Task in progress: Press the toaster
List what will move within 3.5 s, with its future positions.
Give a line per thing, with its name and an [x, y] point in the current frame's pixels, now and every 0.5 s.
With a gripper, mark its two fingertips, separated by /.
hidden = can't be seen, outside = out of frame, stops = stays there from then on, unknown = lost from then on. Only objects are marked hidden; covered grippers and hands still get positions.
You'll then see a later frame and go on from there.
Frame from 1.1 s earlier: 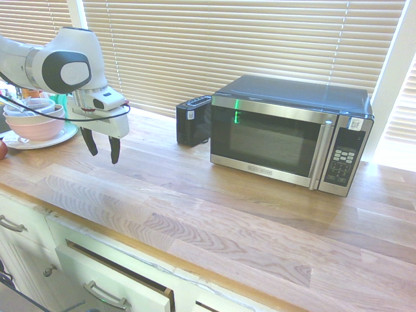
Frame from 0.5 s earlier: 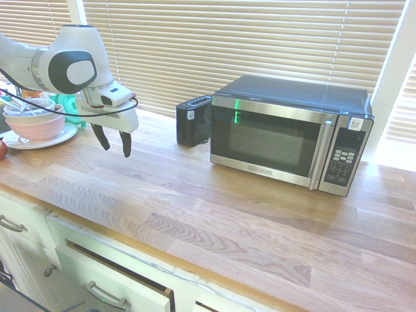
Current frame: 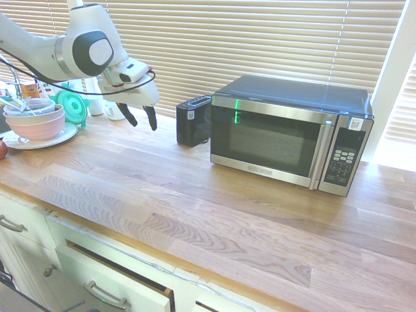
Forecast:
gripper: [154, 127]/[135, 124] [172, 112]/[154, 110] [178, 99]/[161, 98] [180, 96]/[163, 95] [181, 98]/[172, 98] [180, 101]/[177, 101] [182, 106]/[182, 106] [185, 108]/[185, 108]

